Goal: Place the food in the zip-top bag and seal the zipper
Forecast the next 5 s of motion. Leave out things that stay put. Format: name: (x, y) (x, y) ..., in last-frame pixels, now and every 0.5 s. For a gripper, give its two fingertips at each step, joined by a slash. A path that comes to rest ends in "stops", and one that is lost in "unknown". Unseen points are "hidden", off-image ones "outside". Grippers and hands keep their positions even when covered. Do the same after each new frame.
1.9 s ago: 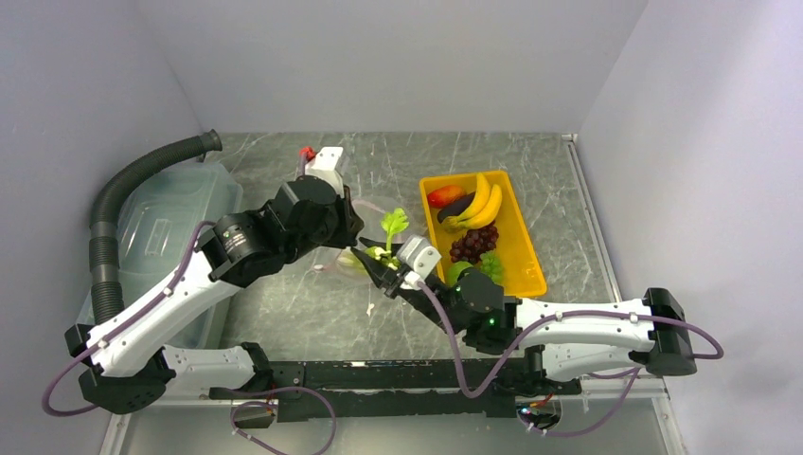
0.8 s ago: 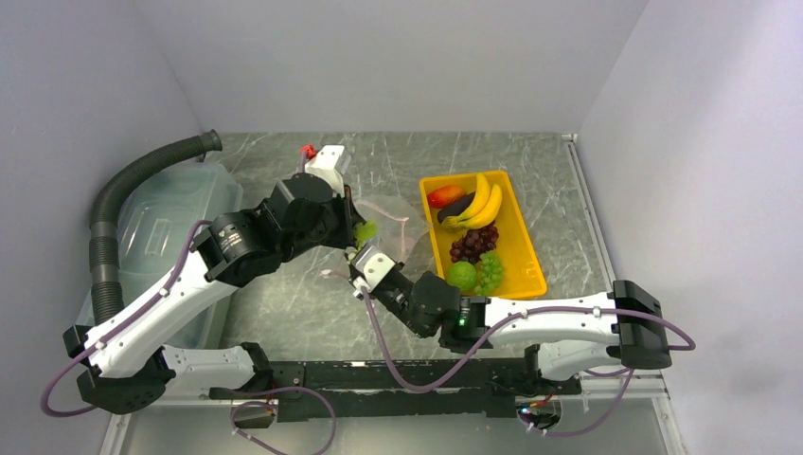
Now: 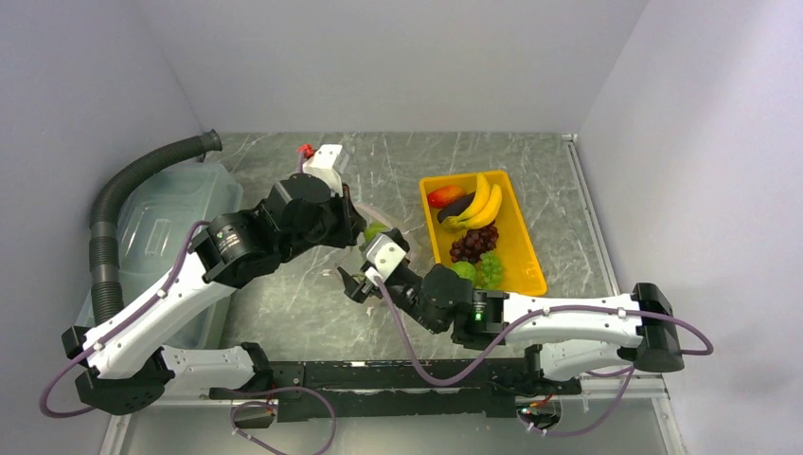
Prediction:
clear zip-top bag: (361, 245) (361, 269) (360, 243) (361, 248) (362, 253) (361, 253) (361, 253) (361, 253) (364, 251) (367, 247) (362, 254)
robot's left gripper: (365, 222)/(365, 222) (363, 223)/(363, 223) (361, 222)/(361, 222) (356, 226)/(356, 226) (355, 227)/(355, 227) (355, 227)/(355, 227) (355, 227)/(355, 227) (355, 227)/(355, 227) (355, 227)/(355, 227) (354, 229)/(354, 229) (342, 235)/(342, 235)
robot's right gripper: (336, 264)/(361, 232) (338, 262)/(365, 225) (334, 257)/(363, 220) (367, 240)/(399, 213) (406, 218)/(423, 209) (401, 213)/(419, 206) (393, 219)/(412, 211) (391, 225)/(409, 216) (386, 230)/(402, 221) (390, 208)/(390, 208) (372, 198)/(372, 198)

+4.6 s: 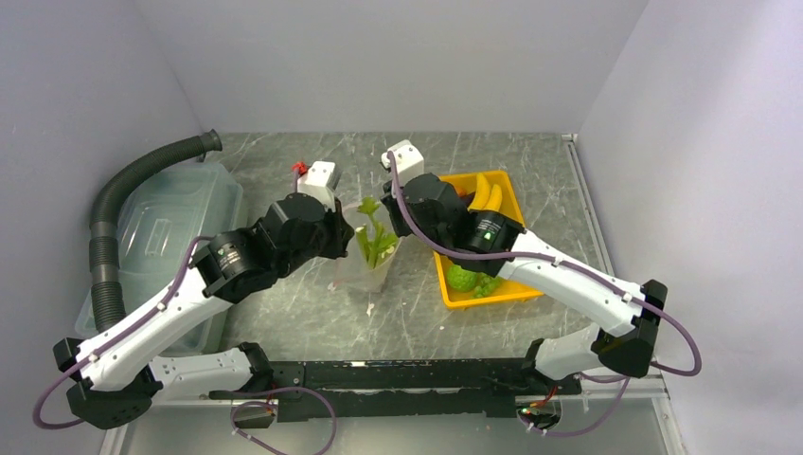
clear zip-top bag: (368, 246) (360, 256) (353, 266) (354, 269) (357, 269) (360, 267) (360, 264) (356, 258) (353, 253) stops
green celery stalk: (375, 238) (363, 256) (350, 275) (345, 279) (346, 279) (350, 280) (351, 281) (349, 283) (348, 284) (349, 279) (351, 275)
robot's left gripper: (352, 230)/(352, 230) (336, 241)/(336, 241) (330, 258)/(330, 258) (307, 263)/(320, 265) (329, 245)/(346, 252) (348, 254)/(351, 256) (325, 236)/(325, 236) (337, 263)/(337, 263) (351, 261)/(351, 261) (355, 258)/(355, 258) (358, 250)/(358, 250)
robot's right gripper: (389, 204)/(389, 204) (366, 207)/(366, 207) (368, 224)/(368, 224) (365, 223)/(366, 223) (368, 254)/(368, 254) (365, 240)/(365, 240) (351, 189)/(351, 189) (370, 232)/(370, 232) (380, 238)/(388, 221) (406, 240)/(427, 214) (434, 239)/(468, 225)

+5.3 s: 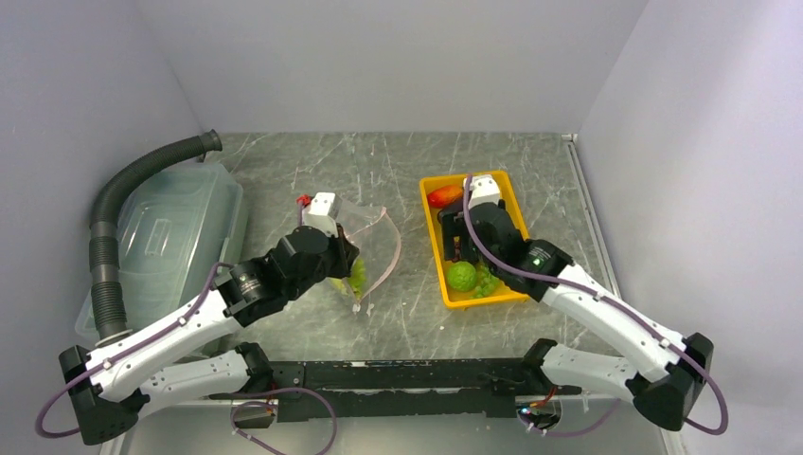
round green fruit: (462, 275) (462, 275) (461, 275) (462, 273) (456, 265) (431, 253) (399, 250) (370, 245) (359, 250) (349, 251) (329, 219)
robot's right gripper: (446, 237)/(480, 229) (450, 258)/(480, 256) (447, 273)/(477, 271) (448, 271)/(475, 270) (453, 255)/(480, 253) (426, 253)/(449, 242) (391, 264)/(410, 244) (362, 255)/(383, 235) (357, 245)/(381, 228) (350, 239)/(380, 220) (355, 233)/(387, 212)

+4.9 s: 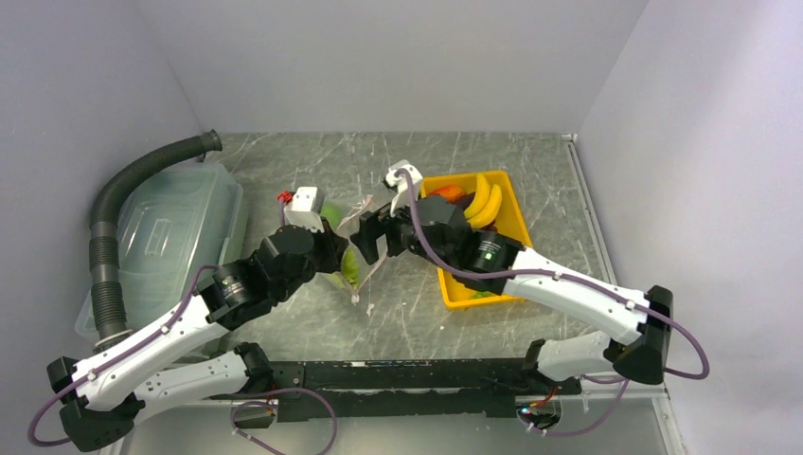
yellow banana bunch: (478, 206) (478, 206) (478, 206) (478, 206) (478, 206) (477, 205) (476, 199) (479, 190) (477, 185) (452, 202) (430, 221)
robot's right gripper: (353, 235)/(385, 214) (391, 222)/(425, 207) (440, 224)/(475, 219) (461, 221)/(494, 224) (463, 210)/(494, 224) (460, 199)/(488, 217) (462, 209)/(486, 226) (470, 208)/(488, 222) (475, 197)/(498, 208) (450, 211)/(472, 210) (440, 249)/(458, 236)

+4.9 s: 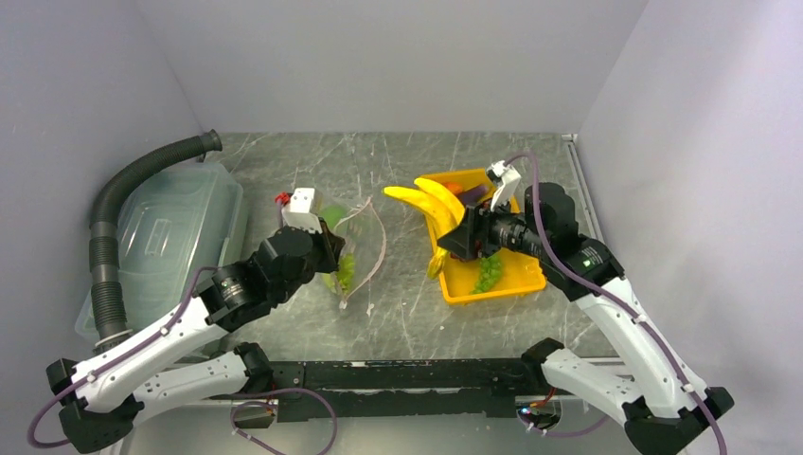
clear zip-top bag: (341, 245) (342, 245) (342, 244) (342, 244) (341, 244) (343, 244) (345, 246) (351, 249) (355, 249) (354, 252) (352, 258)
yellow banana bunch: (433, 216) (417, 228) (400, 238) (385, 245) (373, 248) (373, 246) (371, 245) (364, 240) (359, 238) (356, 246) (354, 250)
robot's left gripper: (343, 239)/(343, 239) (344, 238)/(344, 238) (345, 236)/(345, 236) (345, 237)/(345, 237) (337, 240)/(337, 240) (343, 237)/(343, 237) (351, 241)/(351, 241) (359, 243)/(359, 243) stops
robot's right gripper: (440, 240)/(458, 230) (433, 272)/(452, 253) (424, 273)/(447, 251) (414, 269)/(437, 247) (400, 268)/(421, 246) (390, 270)/(412, 249) (378, 250)/(402, 232) (369, 245)/(393, 230) (361, 234)/(385, 222) (352, 233)/(388, 218) (382, 228)/(420, 213)

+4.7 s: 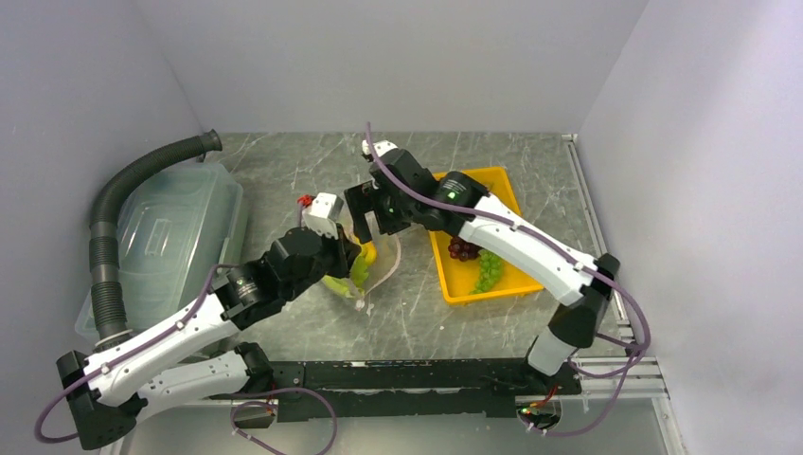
robot's right gripper: (357, 231)/(395, 216) (404, 224)/(445, 210) (439, 209)/(479, 204) (466, 190)/(498, 197) (475, 187)/(501, 201) (475, 182)/(496, 198) (474, 182)/(492, 197) (475, 187)/(486, 197) (476, 187)/(484, 195) (481, 181)/(489, 190) (489, 163)/(499, 171)

